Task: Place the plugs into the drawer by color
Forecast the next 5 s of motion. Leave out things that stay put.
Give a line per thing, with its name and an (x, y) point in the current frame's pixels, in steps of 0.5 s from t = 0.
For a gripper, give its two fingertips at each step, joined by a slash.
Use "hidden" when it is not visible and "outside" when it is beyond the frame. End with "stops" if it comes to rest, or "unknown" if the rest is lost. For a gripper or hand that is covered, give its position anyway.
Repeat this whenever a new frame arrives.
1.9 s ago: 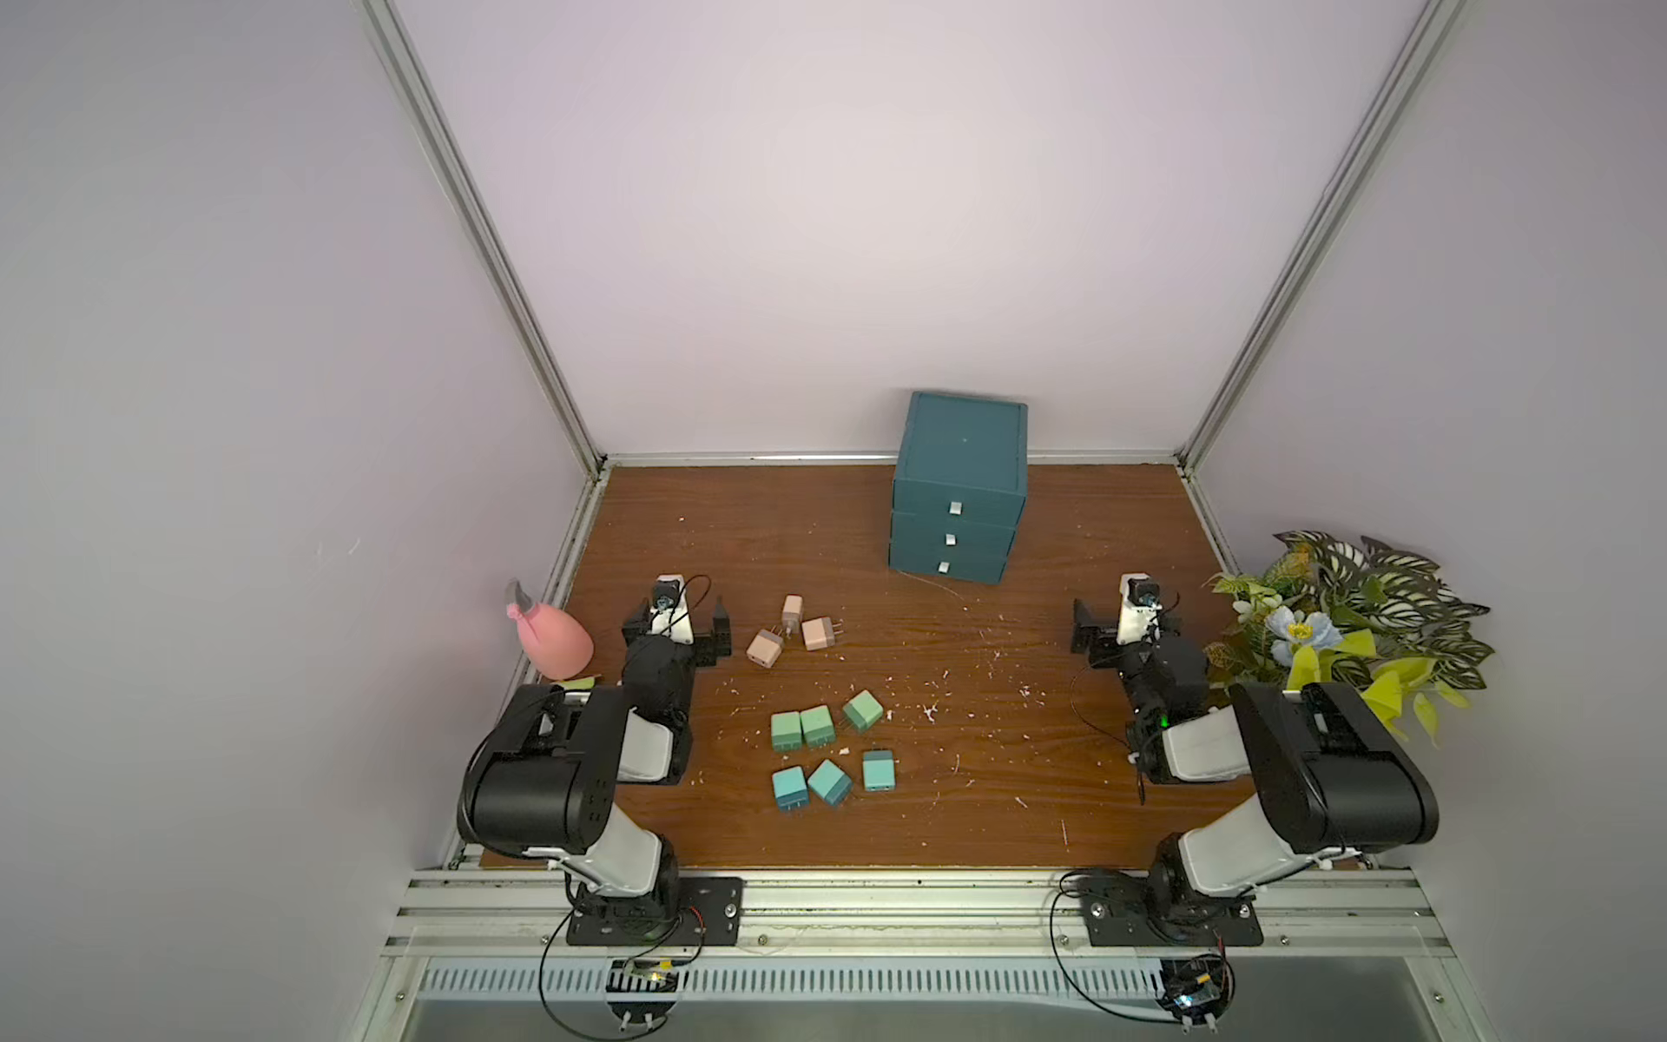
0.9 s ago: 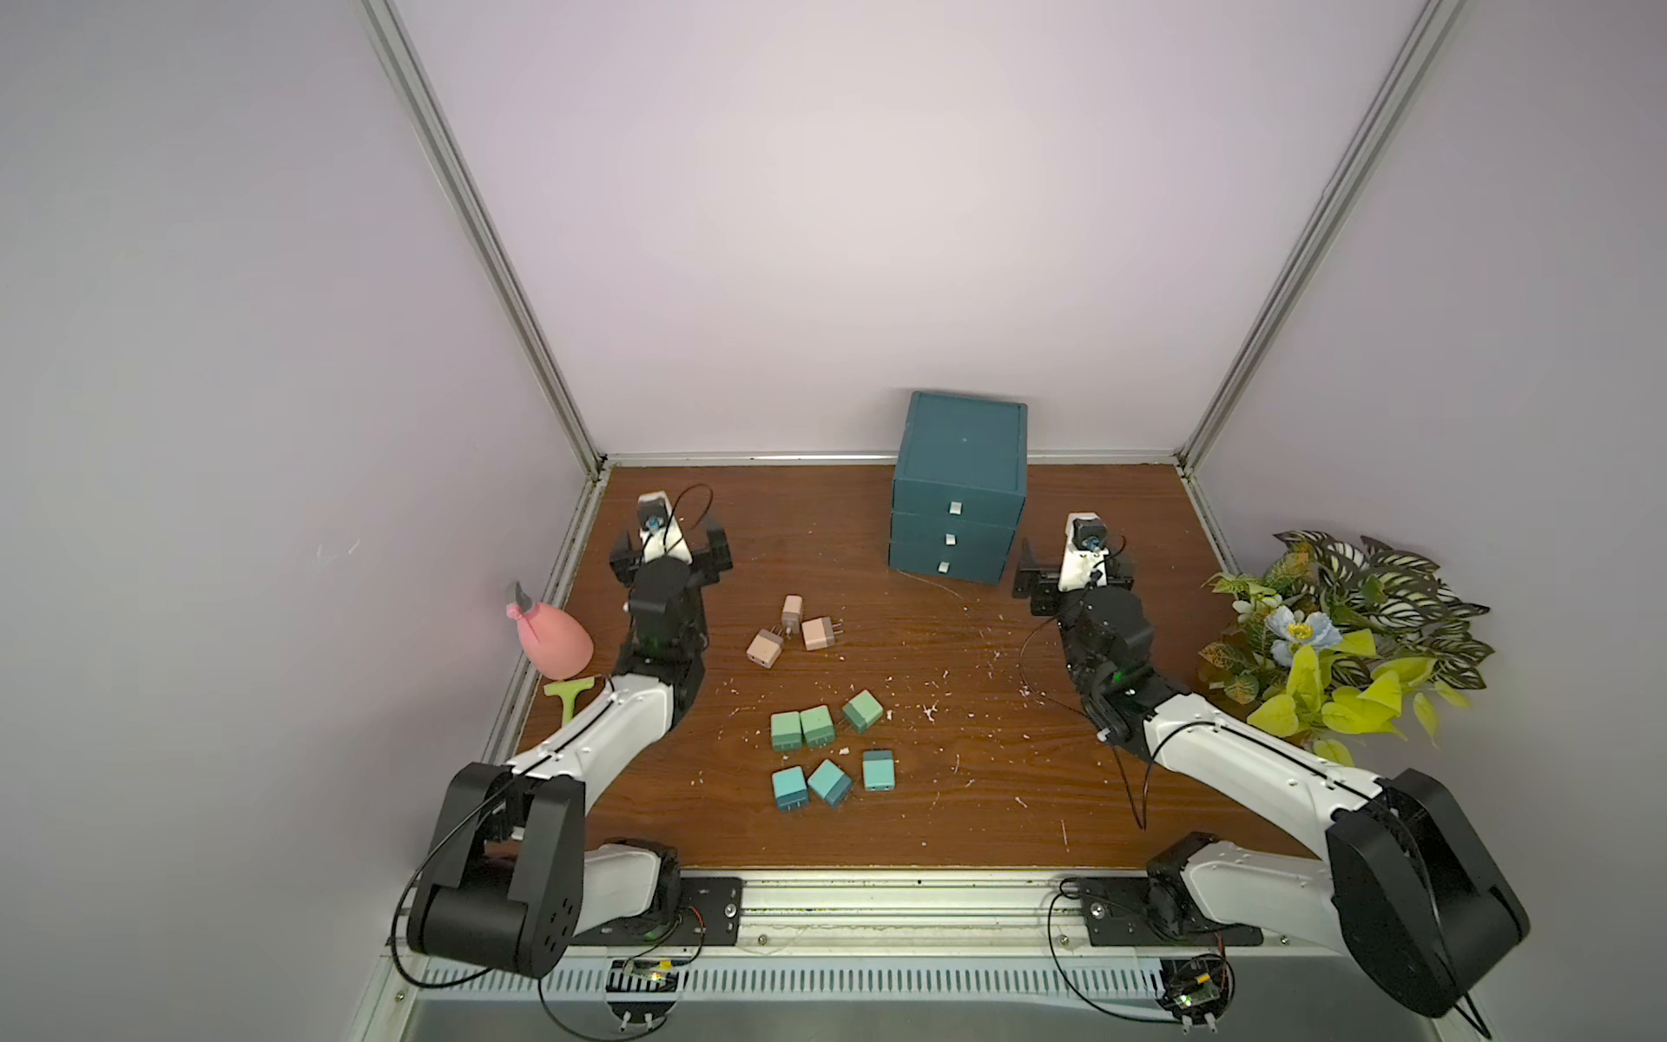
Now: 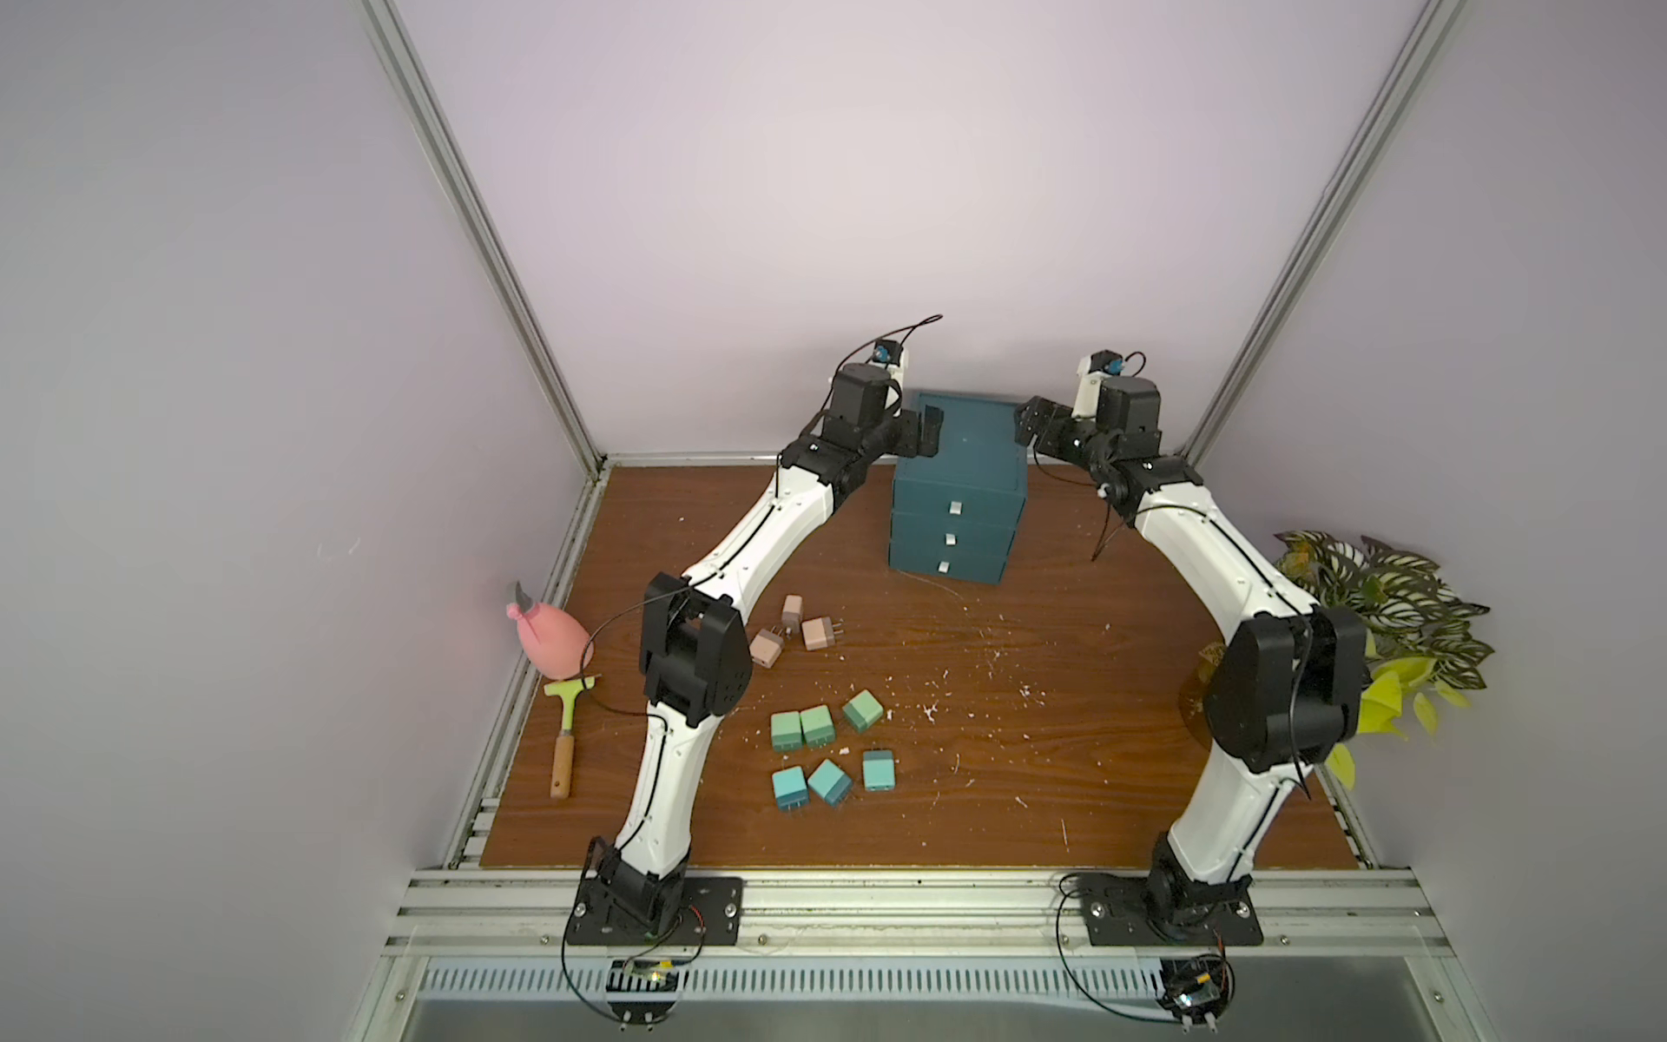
robot's left gripper: (883, 406)/(939, 413) (897, 427)/(931, 427) (909, 433)/(933, 431) (908, 436)/(915, 435) (896, 446)/(903, 444) (896, 446)/(913, 443) (898, 469)/(916, 466) (909, 475)/(927, 472) stops
robot's right gripper: (1016, 408)/(1063, 423) (1006, 437)/(1031, 447) (1009, 436)/(1026, 443) (1007, 430)/(1020, 435) (986, 419)/(999, 423) (988, 378)/(1007, 382) (1018, 469)/(1036, 475) (1000, 514)/(1012, 522) (988, 511)/(998, 520) (981, 512)/(988, 521) (977, 508)/(982, 516)

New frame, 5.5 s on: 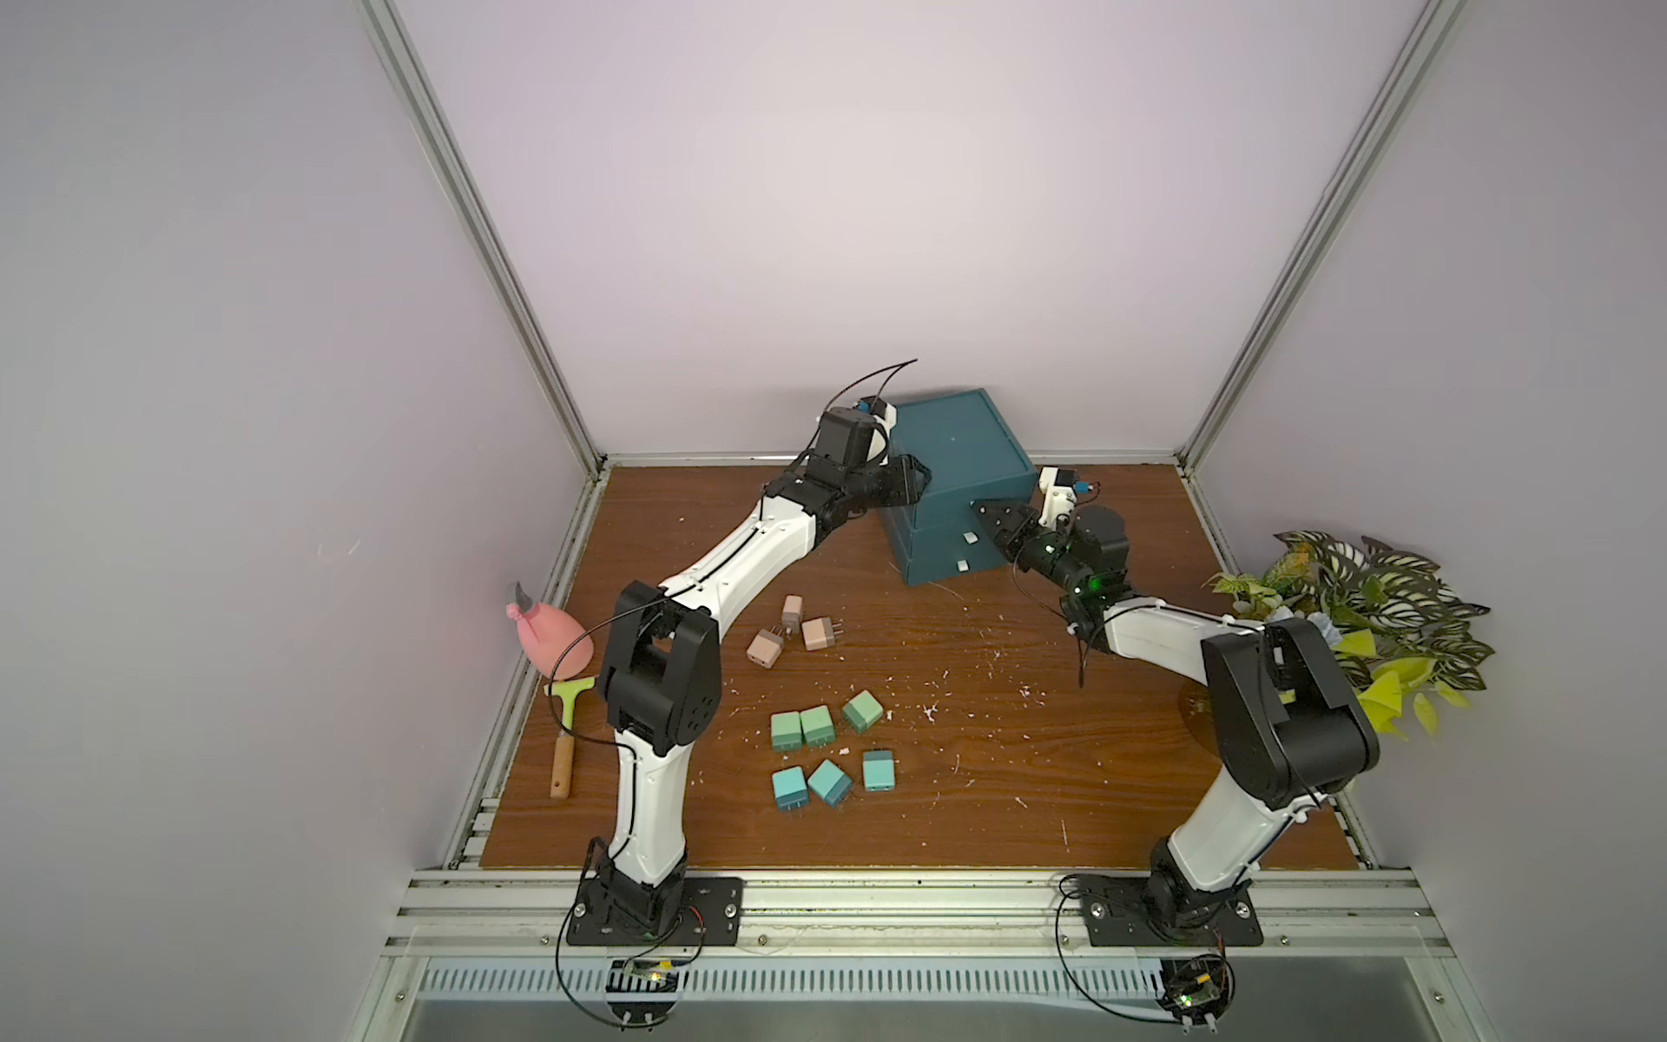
teal drawer: (966, 482) (973, 496) (980, 510) (987, 524) (987, 524) (989, 524) (990, 524) (990, 524) (980, 533) stops
robot's left gripper: (907, 478)/(930, 475) (907, 478)/(930, 475) (907, 478)/(930, 475) (907, 478)/(930, 475) (906, 478)/(930, 475) (896, 472)/(921, 468) (878, 456)/(909, 449) (892, 455)/(919, 446) (907, 455)/(933, 446) (886, 461)/(913, 454) (817, 462)/(850, 456)
robot's right gripper: (975, 503)/(979, 510) (979, 509)/(979, 509) (995, 545)/(996, 545) (1001, 561)/(1001, 561) (998, 560)/(1002, 563) (1023, 547)/(1036, 552) (1038, 419)/(1056, 427) (1013, 445)/(1028, 454) (1018, 466)/(1032, 474) (1033, 453)/(1051, 460) (859, 537)/(881, 524)

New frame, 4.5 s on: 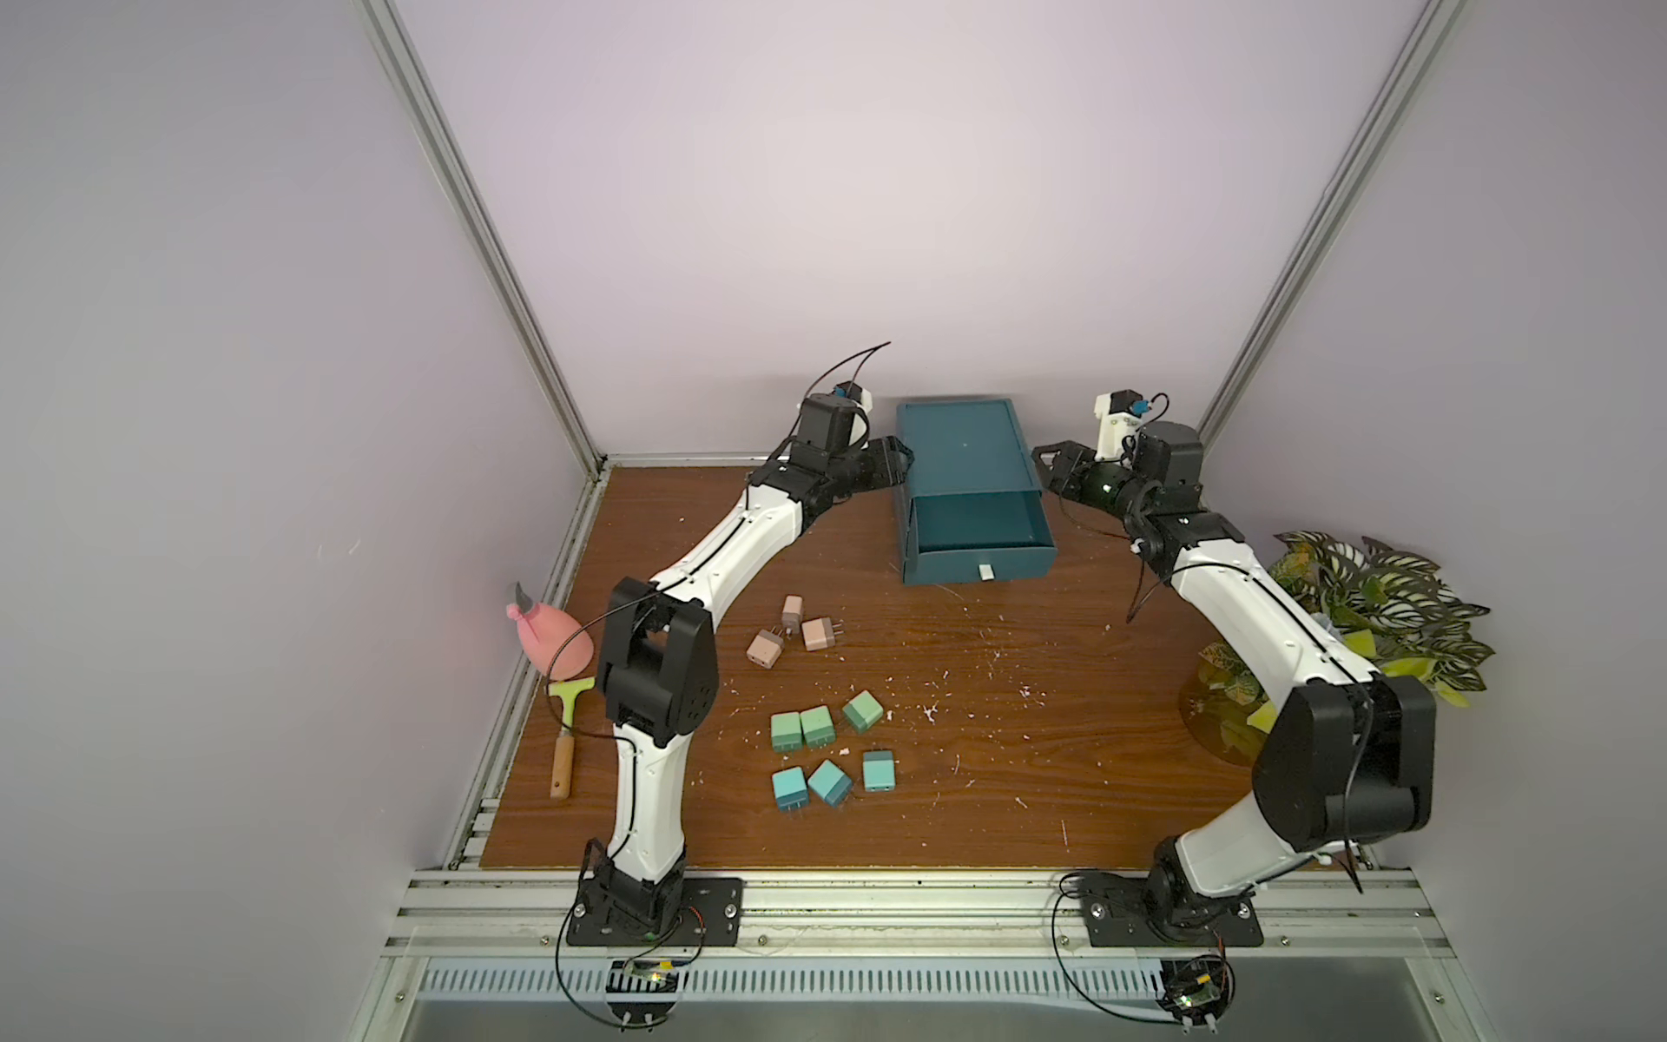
pink plug: (818, 633) (818, 633) (818, 633) (818, 633) (818, 633) (814, 635) (810, 636) (818, 602) (918, 517) (938, 505) hidden
robot's left gripper: (881, 460)/(909, 453) (812, 465)/(846, 460) (773, 483)/(810, 475) (761, 485)/(799, 476) (762, 485)/(799, 476) (763, 494)/(801, 485) (764, 493)/(801, 484) (761, 482)/(798, 472) (791, 473)/(828, 465) (810, 485)/(845, 477) (805, 497)/(841, 489)
robot's right gripper: (1034, 449)/(1053, 456) (848, 549)/(870, 534) (812, 614)/(827, 590) (809, 632)/(823, 606) (816, 653)/(828, 628) (811, 656)/(825, 630) (803, 654)/(816, 632) (814, 614)/(835, 595) (911, 514)/(940, 507) (931, 507)/(960, 504) (928, 515)/(956, 513)

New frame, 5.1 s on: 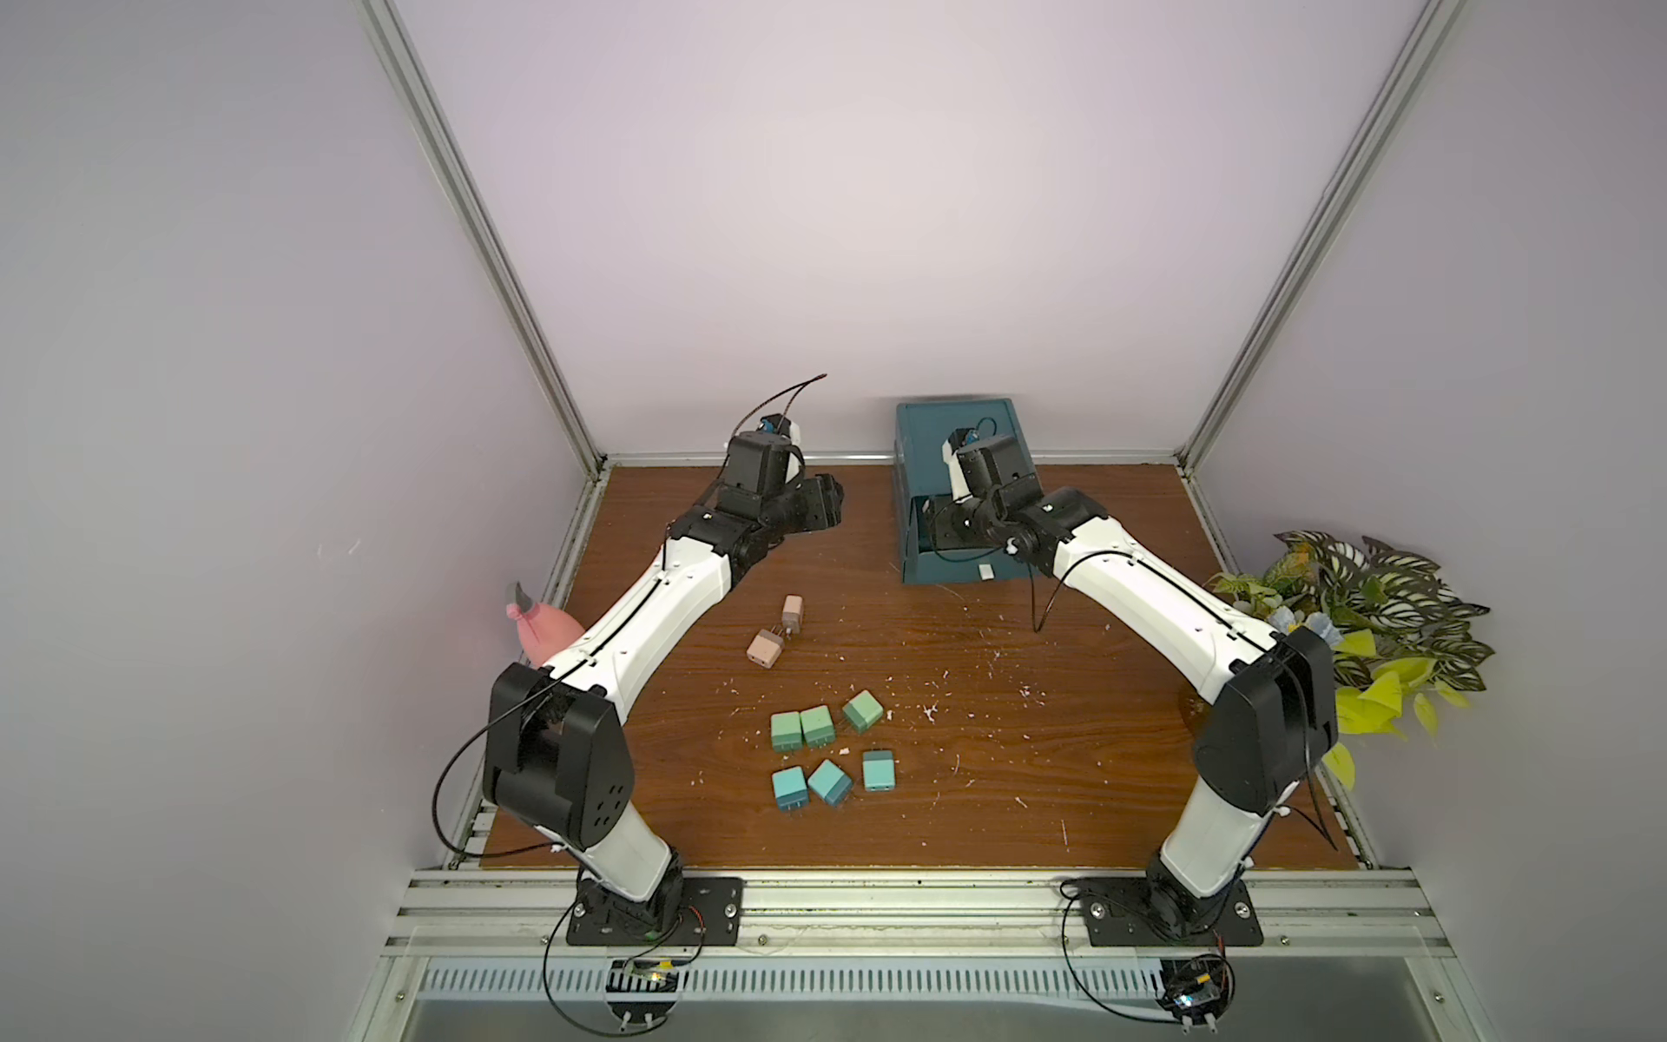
robot's left gripper: (803, 496)/(840, 489) (799, 495)/(837, 489) (793, 510)/(831, 505) (784, 574)/(819, 575) (786, 614)/(818, 617) (789, 620)/(805, 621) (803, 598)/(813, 599) (925, 474)/(938, 477) (979, 510)/(991, 514) (981, 517)/(992, 521) (979, 521)/(994, 528)
robot's right gripper: (928, 515)/(955, 513) (928, 514)/(954, 513) (925, 510)/(960, 508) (945, 501)/(981, 498) (950, 515)/(985, 510) (955, 511)/(990, 506) (962, 504)/(997, 500) (1036, 470)/(1073, 471) (1057, 482)/(1093, 485) stops

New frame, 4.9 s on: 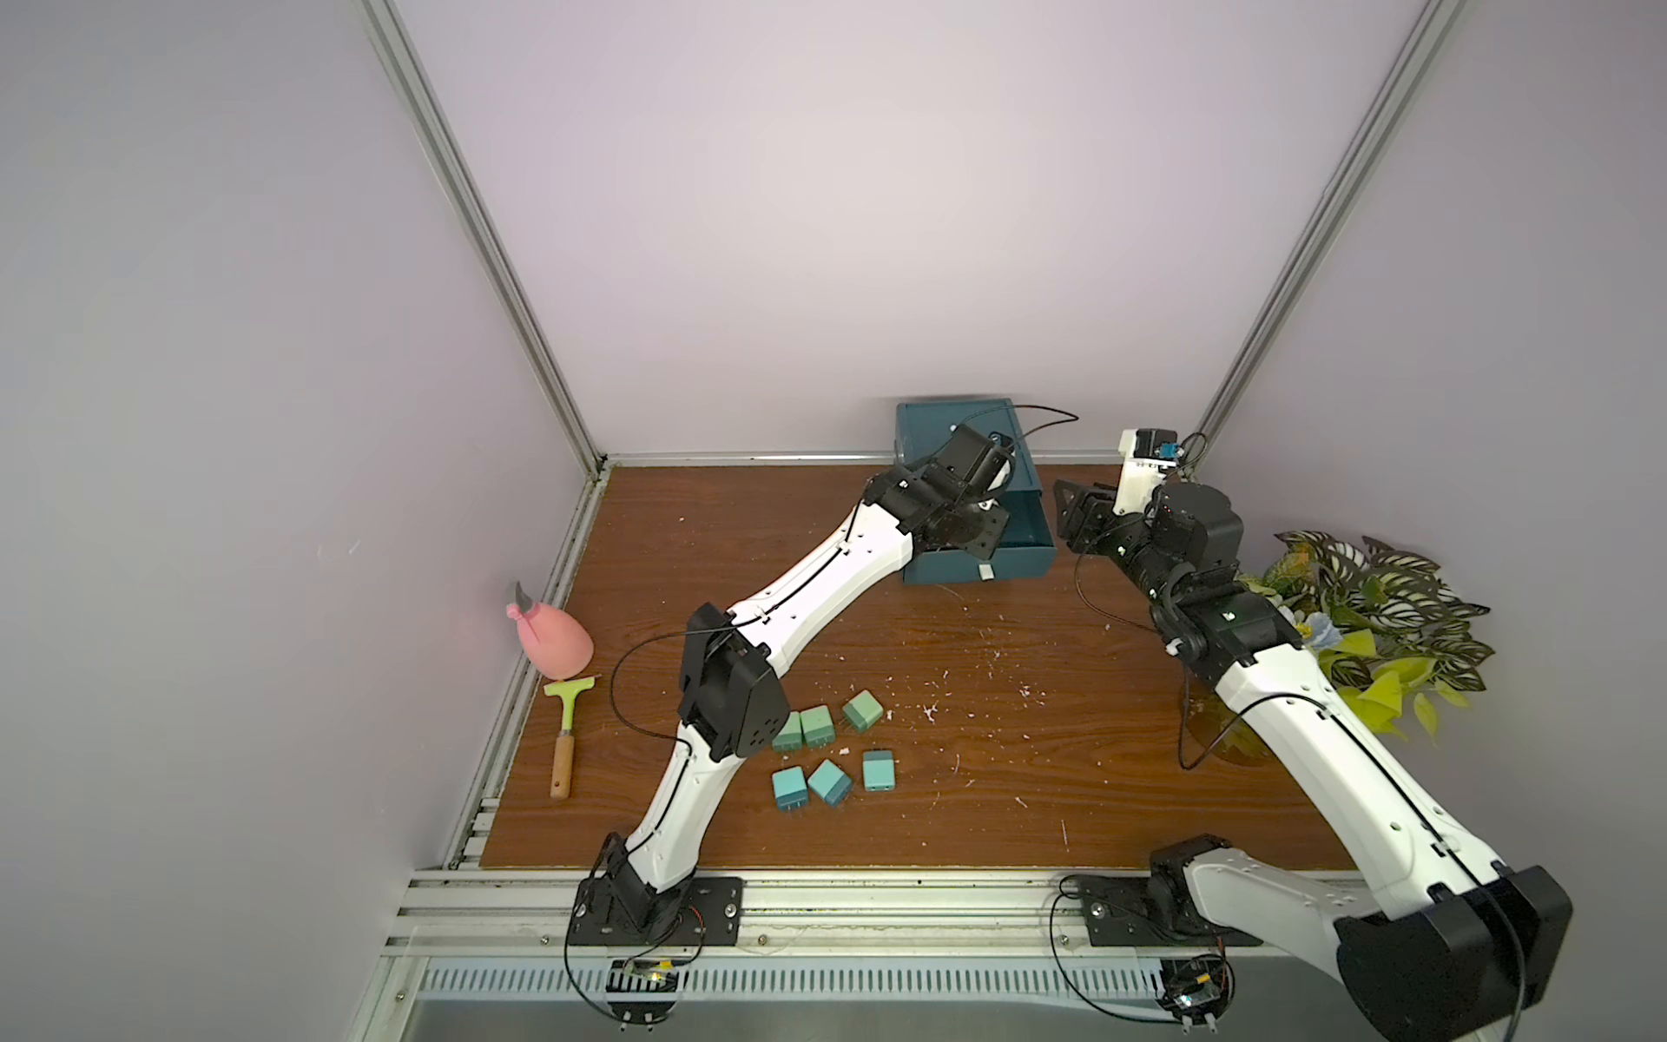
robot's left gripper: (980, 522)/(993, 527) (976, 520)/(996, 528) (867, 500)/(893, 507) (745, 607)/(782, 613) (742, 628)/(789, 633) (751, 648)/(790, 652) (761, 655)/(791, 657) (756, 657)/(786, 657) (763, 654)/(787, 654) (767, 652)/(785, 652) (809, 578)/(827, 578)
robot's right gripper: (1059, 480)/(1094, 484) (1058, 485)/(1092, 489) (1057, 517)/(1091, 521) (1055, 599)/(1086, 602) (1048, 616)/(1078, 619) stops

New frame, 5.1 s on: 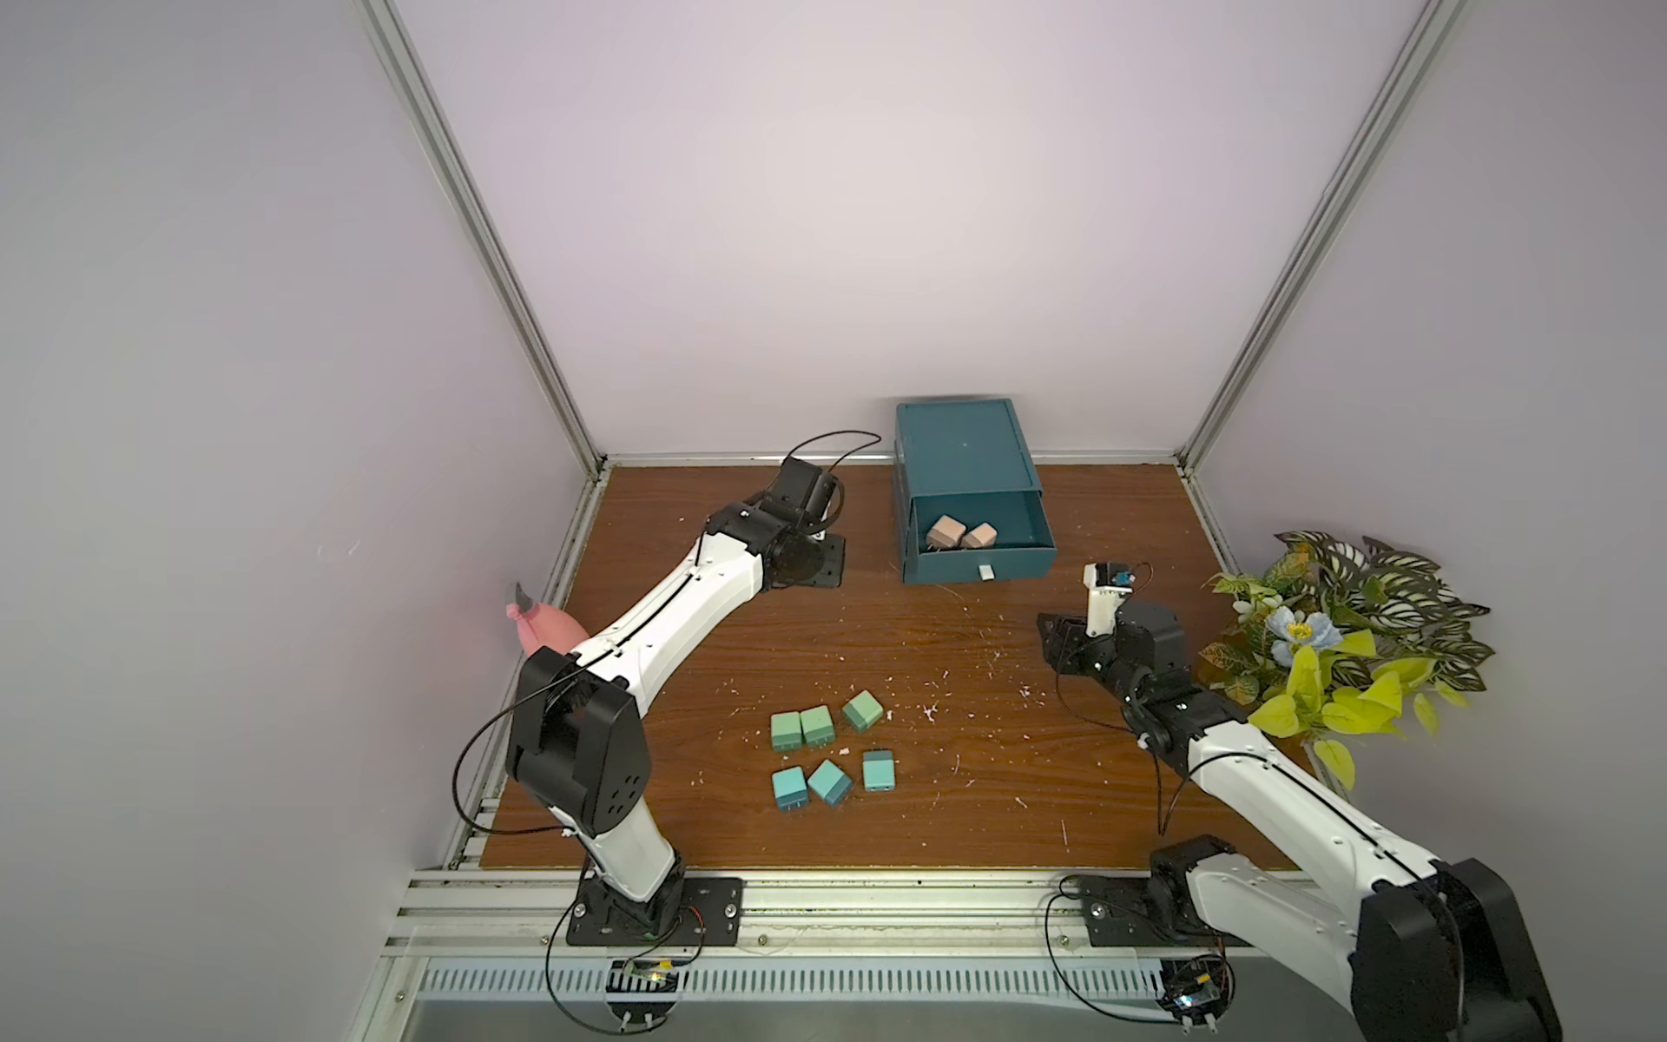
robot's left gripper: (816, 564)/(835, 565) (929, 488)/(948, 492) (1001, 519)/(1020, 526) (1009, 533)/(1027, 539) (1008, 535)/(1032, 543) (1001, 521)/(1033, 531) (914, 442)/(946, 445) (902, 460)/(930, 459) stops
robot's right gripper: (1039, 615)/(1069, 618) (1040, 612)/(1070, 615) (1040, 611)/(1070, 614) (1040, 608)/(1070, 610) (1040, 606)/(1070, 609) (1037, 599)/(1067, 601) (999, 603)/(1030, 597) (982, 597)/(1013, 590) (970, 589)/(1000, 581) (955, 573)/(987, 565) (953, 563)/(985, 555)

